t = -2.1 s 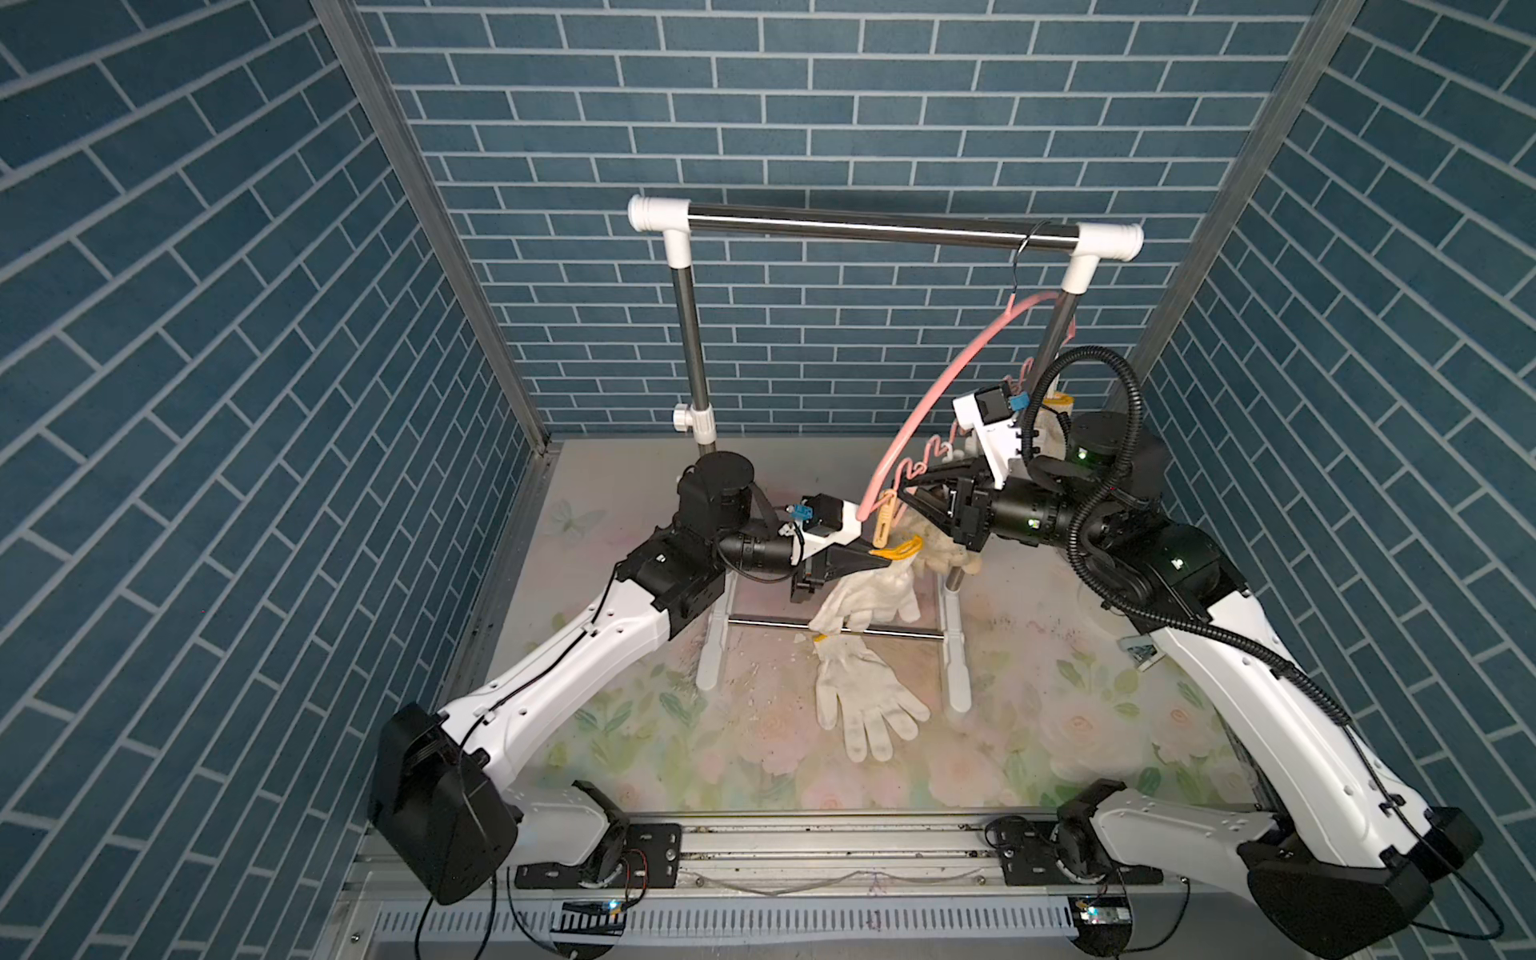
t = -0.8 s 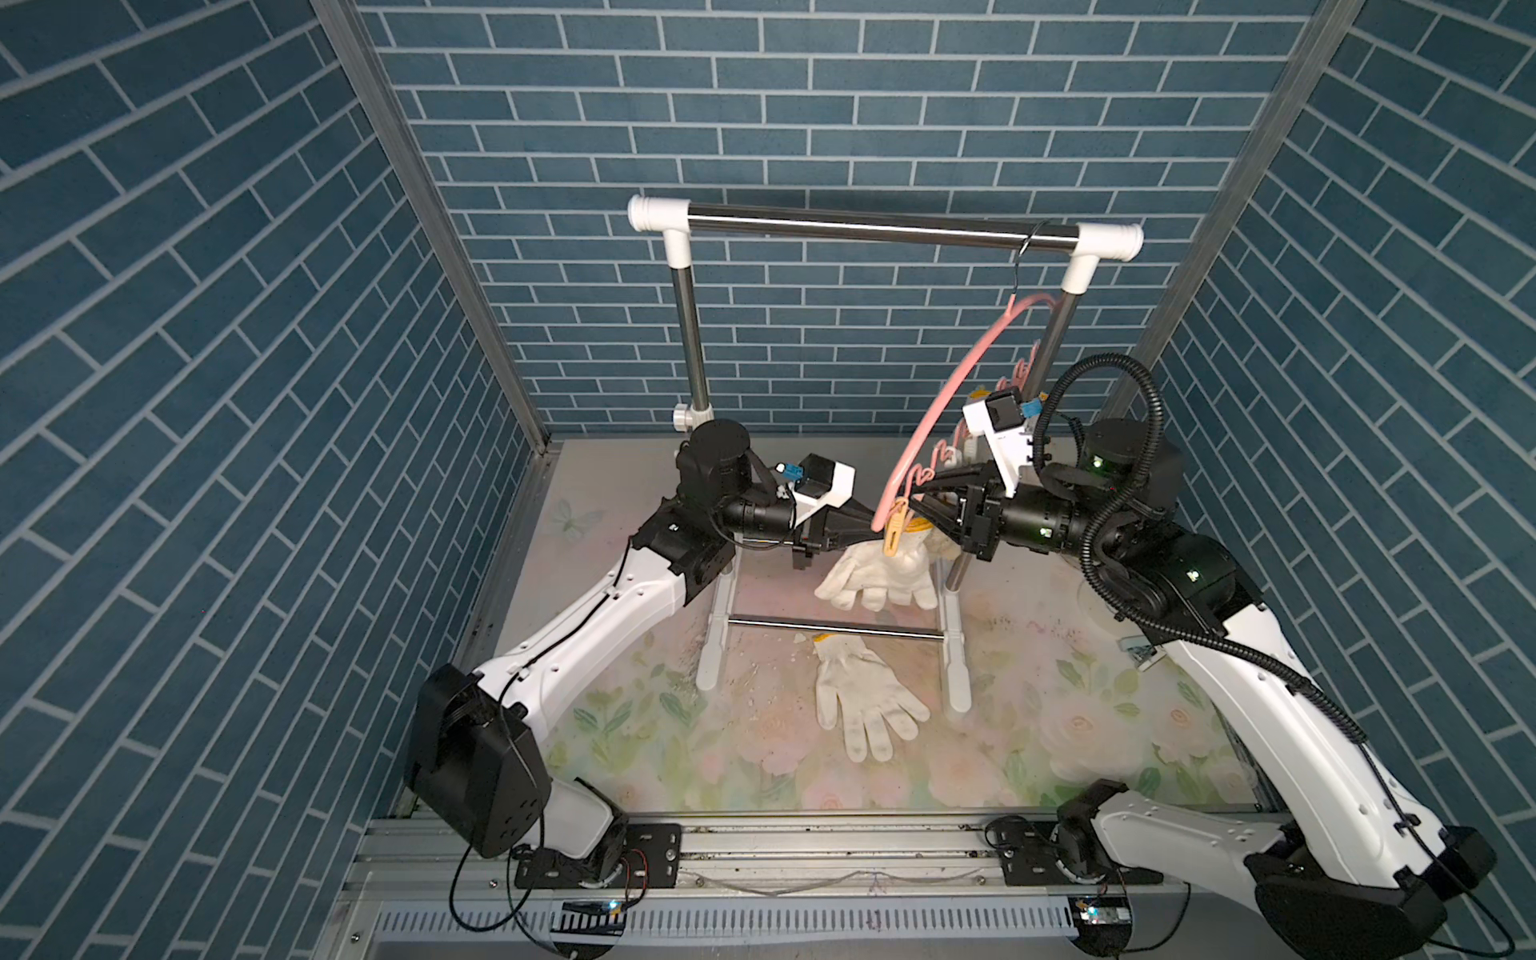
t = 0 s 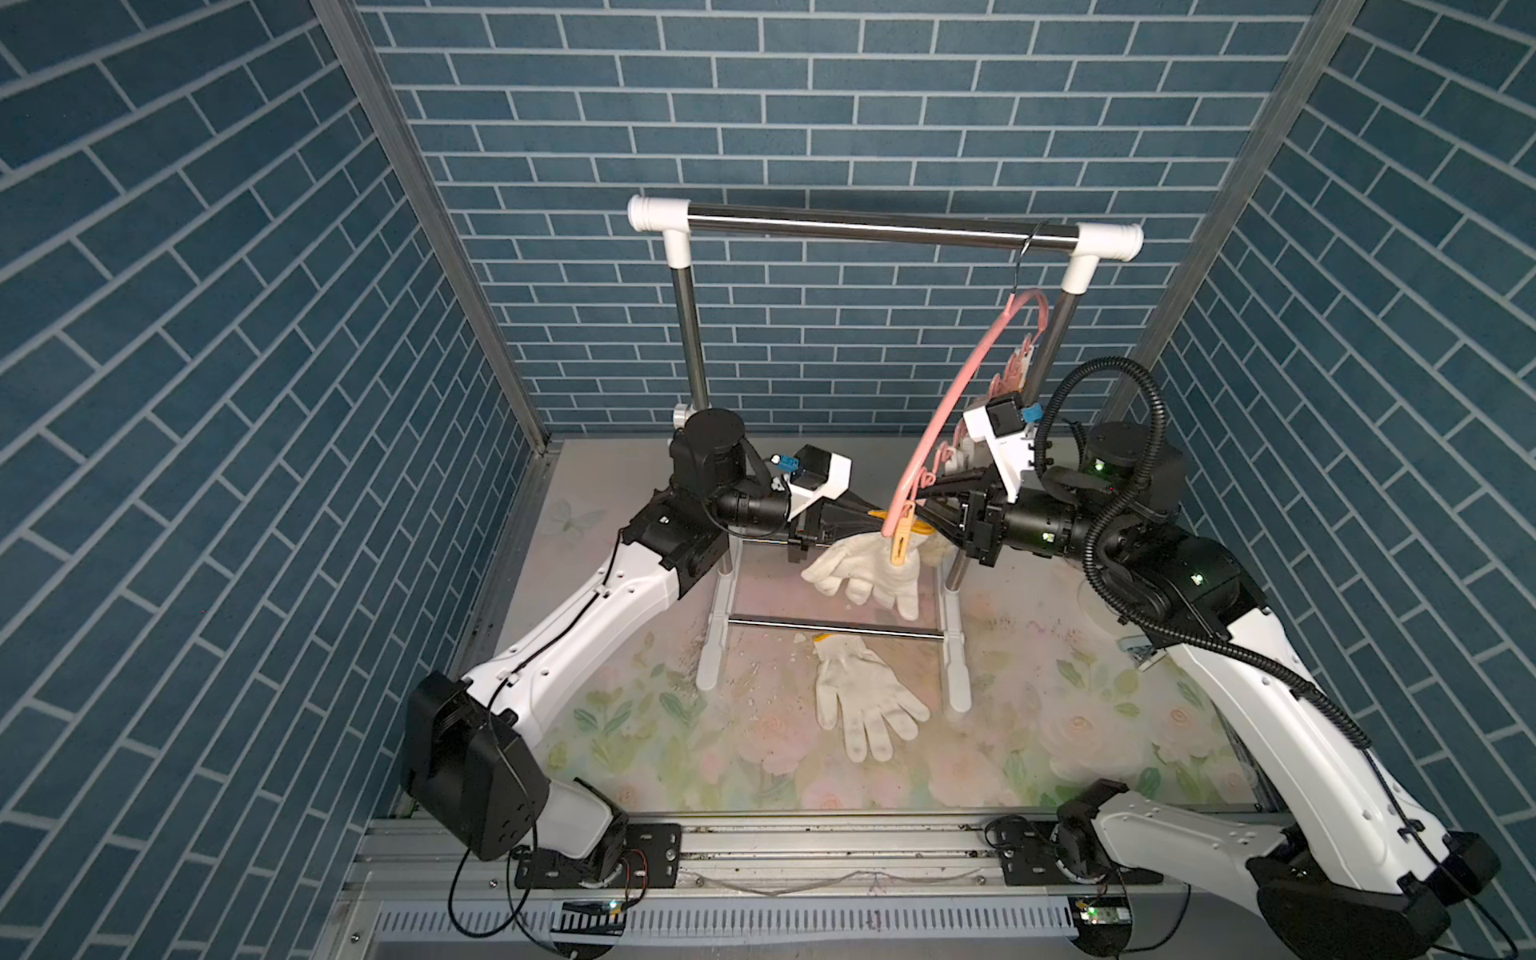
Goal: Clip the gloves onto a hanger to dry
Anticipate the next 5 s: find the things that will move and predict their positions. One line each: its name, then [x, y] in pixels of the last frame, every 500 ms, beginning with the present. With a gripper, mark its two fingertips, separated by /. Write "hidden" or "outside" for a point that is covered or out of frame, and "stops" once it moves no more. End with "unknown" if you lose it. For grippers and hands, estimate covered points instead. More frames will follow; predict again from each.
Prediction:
white glove with yellow cuff: [871, 564] [891, 552] [908, 552] [911, 566] [912, 560] [926, 572] [935, 564] [971, 600] [979, 583] [979, 580] [982, 569]
white glove with yellow cuff: [864, 694] [864, 694] [864, 694] [864, 694] [864, 694] [864, 694] [864, 694] [847, 657] [833, 625] [892, 650] [919, 645]
pink clip hanger: [965, 410] [966, 409] [967, 409] [969, 410] [976, 407] [977, 409] [984, 412] [1000, 419] [1003, 410] stops
off-white glove with yellow cuff: [1008, 422] [994, 420] [986, 422] [994, 426] [1005, 409] [969, 424] [958, 420] [952, 427] [912, 422] stops
left gripper: [883, 514]/[883, 523] [859, 481]/[865, 499] [810, 478]/[830, 498] [762, 538]/[798, 555] [803, 618]/[827, 632] [818, 644]/[842, 644] [825, 646]/[837, 645] [829, 617]/[837, 621] [800, 600]/[807, 607] [863, 613]/[868, 622] [896, 603]/[901, 613]
right gripper: [917, 492]/[912, 509] [940, 488]/[929, 515] [978, 498]/[957, 530] [1026, 525]/[998, 545] [1036, 522]/[1018, 524] [1029, 505]/[1010, 509] [1033, 502]/[1014, 506] [1057, 528]/[1034, 535] [1054, 554]/[1028, 567] [1038, 553]/[1009, 568] [1045, 584]/[1022, 606]

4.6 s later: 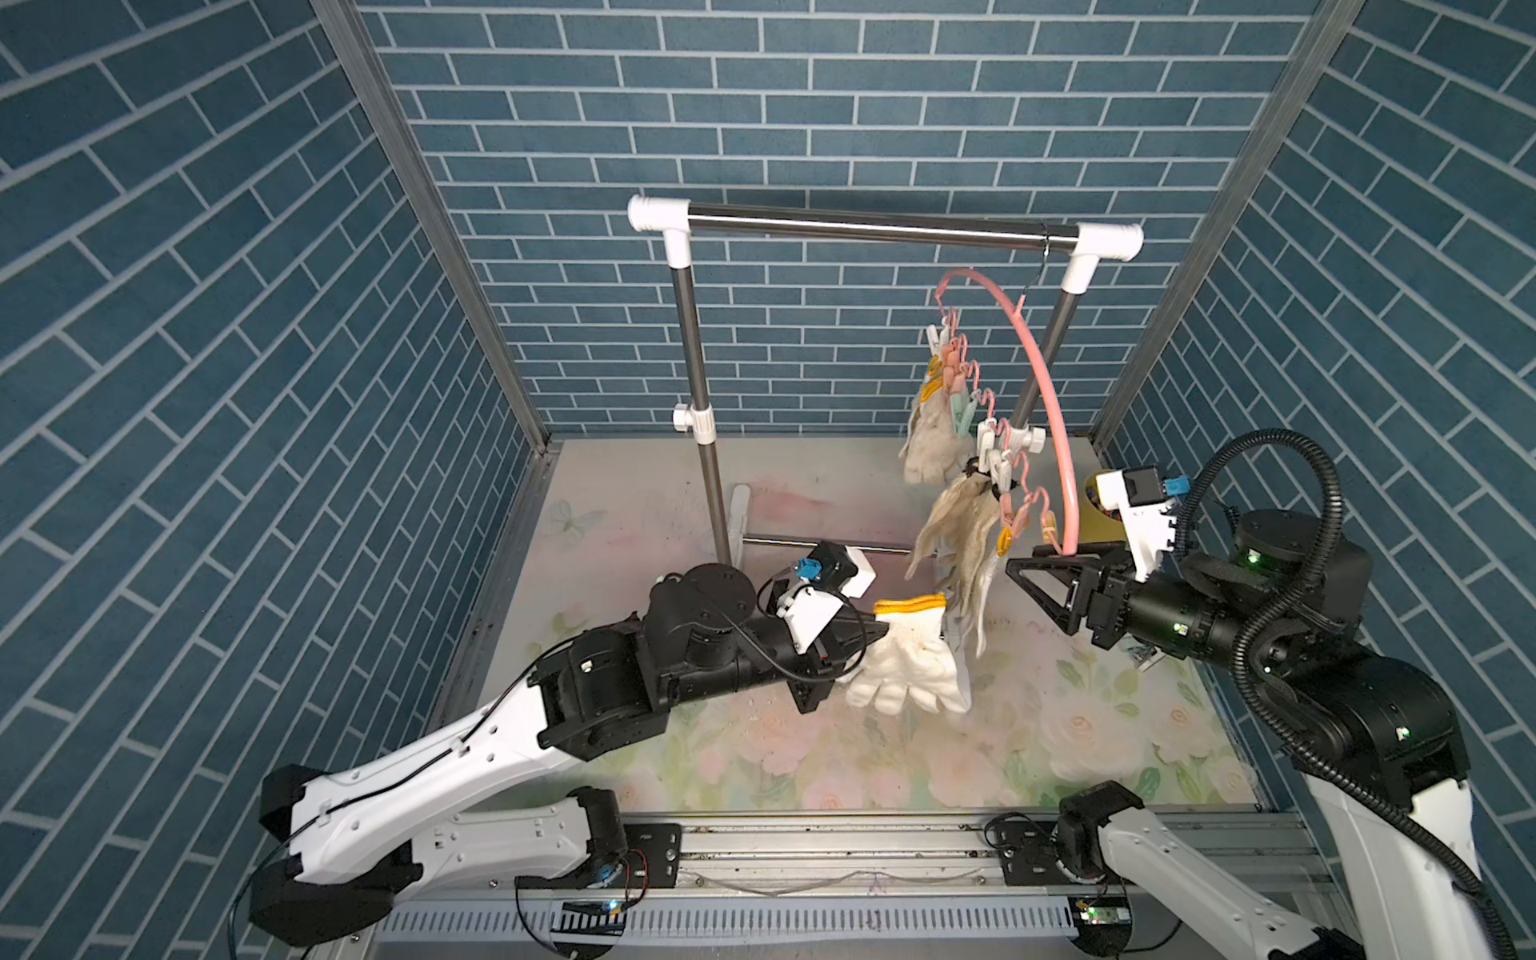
white glove with yellow cuff: [979, 581] [983, 566] [987, 563] [989, 559] [971, 550] hidden hidden hidden hidden hidden [938, 550]
white glove with yellow cuff: [907, 658] [922, 642] [933, 617] [936, 598] [920, 584] [928, 580] [927, 584] [925, 584] [927, 580] [926, 584] [918, 614]
off-white glove with yellow cuff: [931, 427] [922, 420] [923, 423] [926, 430] [924, 423] [940, 421] [944, 417] [948, 420] [952, 417] stops
left gripper: [881, 617]/[886, 626] [900, 600]/[905, 609] [911, 573]/[916, 582] [914, 550]/[919, 559] [892, 543]/[897, 552] [906, 533]/[911, 543] [910, 535]/[915, 544] [912, 535]/[917, 545] [916, 534]/[921, 543] [916, 537]/[921, 547] [910, 569]/[915, 578]
right gripper: [1034, 552]/[1006, 566] [1048, 592]/[1026, 616] [1050, 593]/[1029, 616] [1058, 578]/[1034, 600] [1022, 547]/[1001, 569] [1003, 535]/[984, 559] [989, 521]/[977, 554] [981, 515]/[972, 551] stops

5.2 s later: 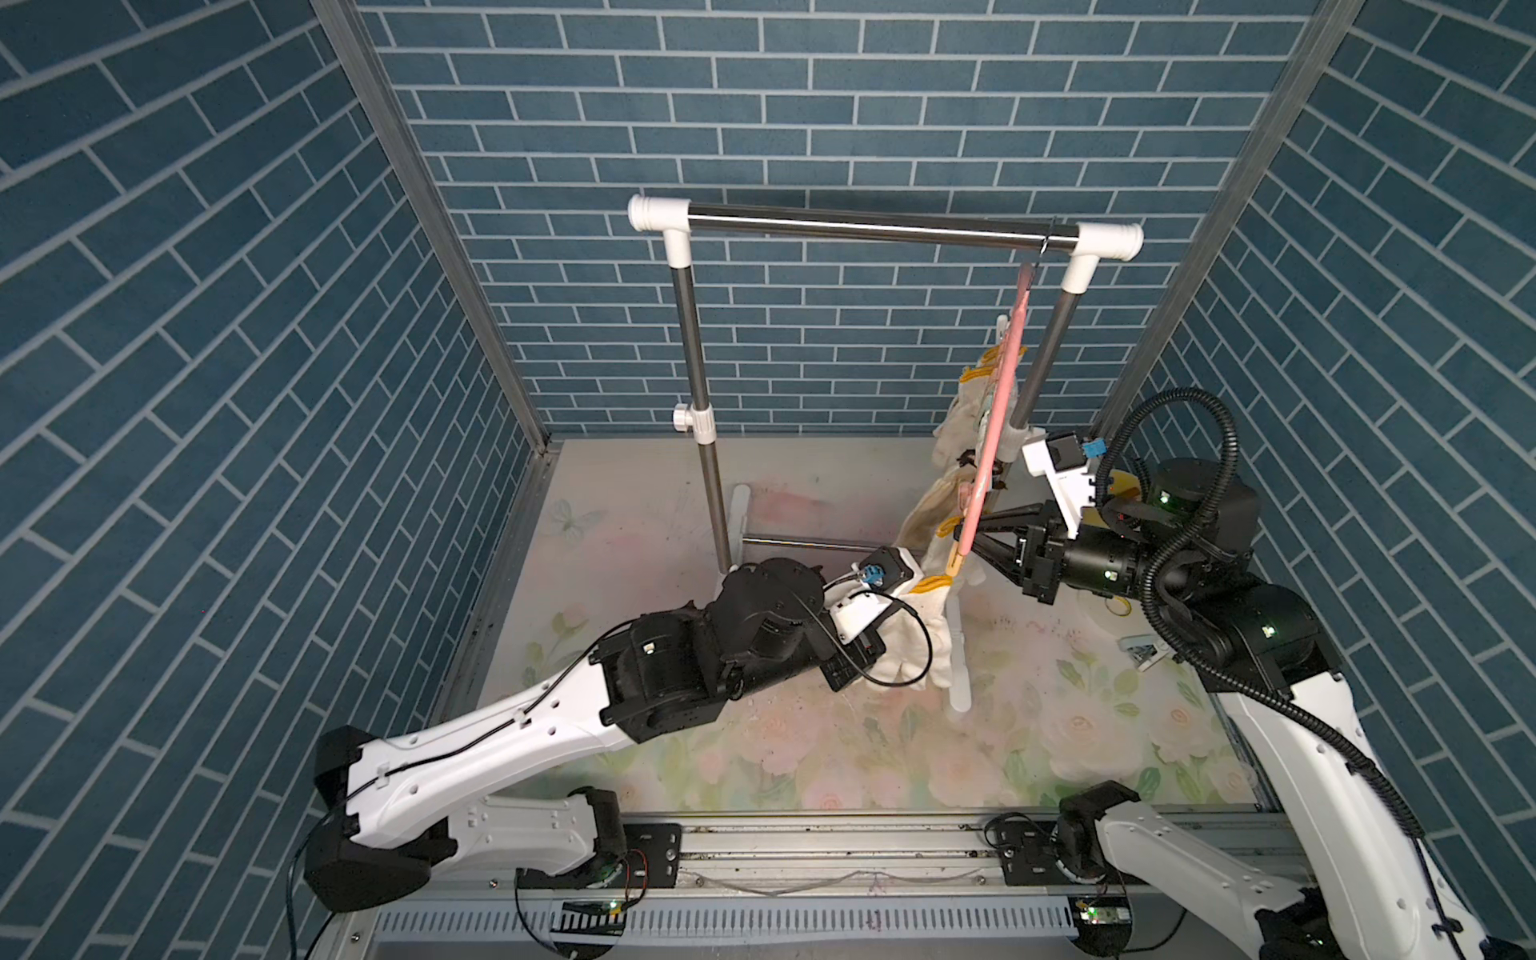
white glove with yellow cuff: [938, 550] [937, 546] [938, 543] [938, 540] [939, 540] [942, 541] [941, 542] [925, 548] [908, 558] stops
white glove with yellow cuff: [914, 631] [938, 629] [949, 633] [951, 635] [953, 628] [956, 622] [954, 614] [939, 592] [927, 580] [914, 576] [898, 566]
off-white glove with yellow cuff: [962, 413] [962, 412] [964, 415] [962, 415] [962, 416] [960, 421] [961, 422] [973, 415] [1001, 415] [1026, 425] [1039, 425]
left gripper: [907, 588]/[912, 598] [937, 581]/[942, 591] [950, 579]/[955, 589] [950, 579]/[955, 589] [950, 575]/[955, 584] [950, 569]/[954, 578] [946, 564]/[952, 577] [866, 537]/[904, 571] [680, 529]/[759, 557] [580, 565]/[658, 561] [574, 578]/[643, 566]
right gripper: [974, 521]/[967, 540] [974, 522]/[967, 540] [972, 524]/[965, 539] [970, 526]/[962, 538] [971, 526]/[964, 538] [976, 527]/[967, 541] [983, 522]/[969, 547] [1038, 521]/[1005, 550] [1087, 552]/[1048, 560] [1070, 584]/[1045, 588] [1063, 600]/[1042, 598]

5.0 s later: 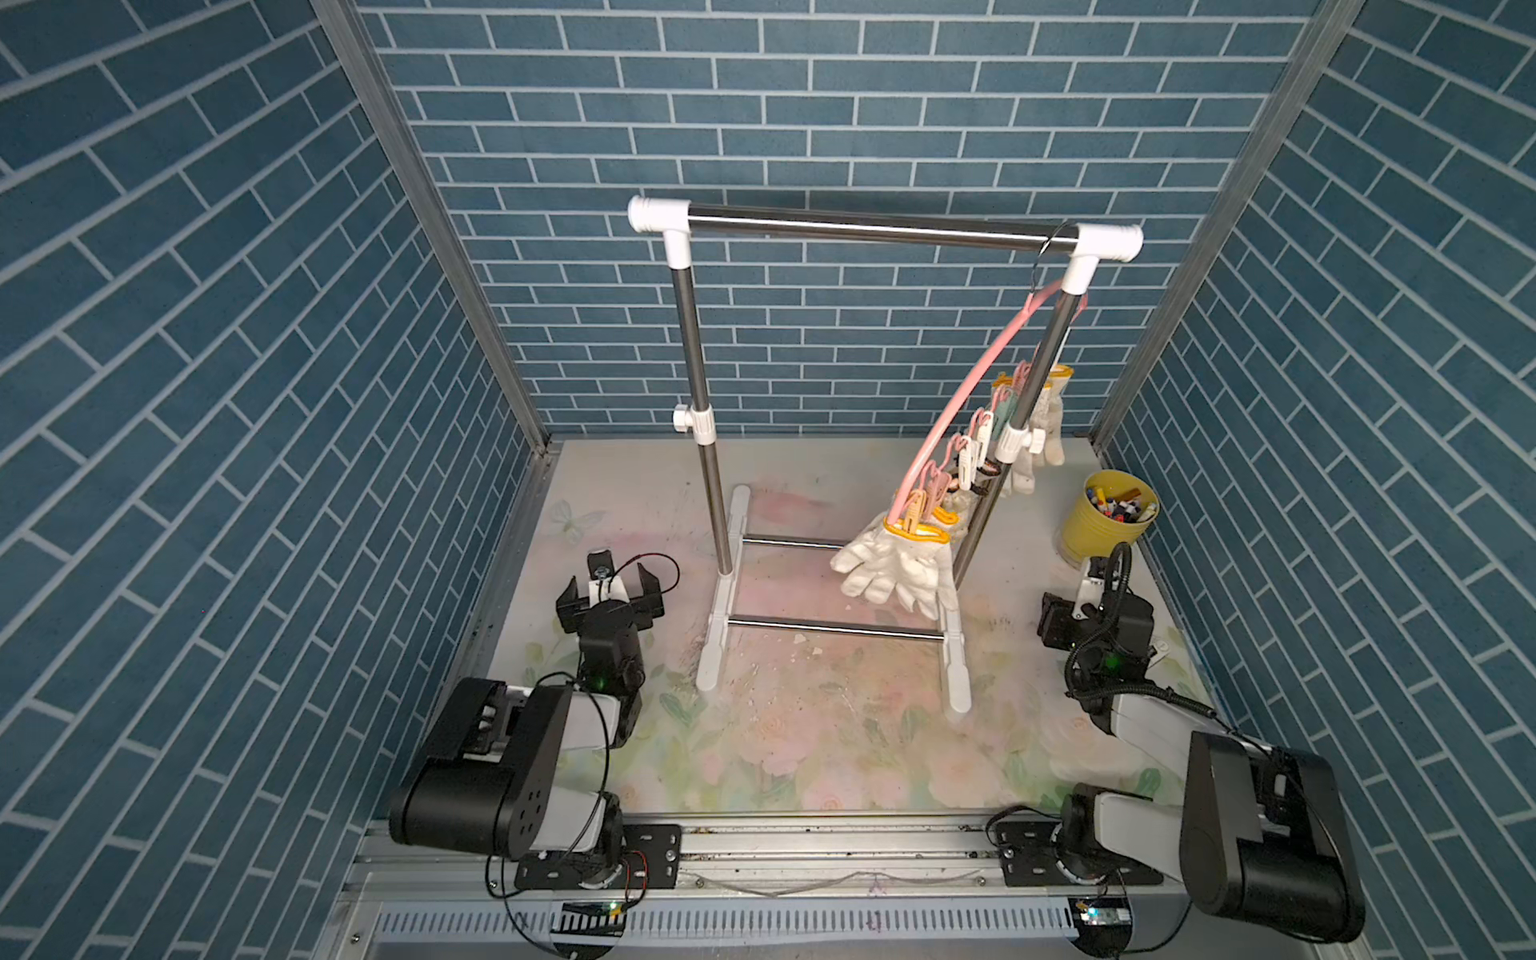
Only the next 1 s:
right gripper: [1063, 600]/[1042, 598] [1038, 579]/[1018, 574] [1026, 574]/[1007, 569]

